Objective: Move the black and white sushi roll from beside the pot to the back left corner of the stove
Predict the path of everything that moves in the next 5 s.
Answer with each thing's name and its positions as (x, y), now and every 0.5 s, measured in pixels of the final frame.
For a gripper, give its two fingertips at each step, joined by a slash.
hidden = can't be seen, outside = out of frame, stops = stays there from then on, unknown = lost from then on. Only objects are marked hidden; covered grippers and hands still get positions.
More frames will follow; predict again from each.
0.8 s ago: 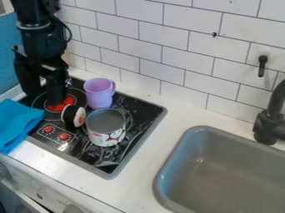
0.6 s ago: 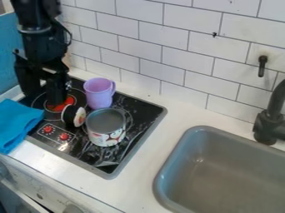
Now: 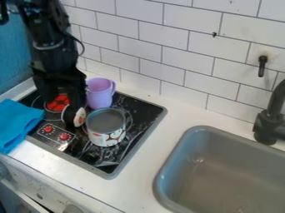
black and white sushi roll: (73, 116) (73, 114) (70, 116) (56, 107) (34, 69) (40, 75) (45, 80) (51, 86) stops
black robot gripper: (50, 102)/(77, 112) (52, 112)/(78, 120) (53, 120)/(79, 127) (41, 113)/(64, 119) (24, 79)/(42, 81) (29, 83)/(47, 86) (34, 87)/(52, 91) (39, 91)/(57, 96) (30, 83)/(49, 89) (17, 73)/(38, 79) (10, 66)/(31, 74)

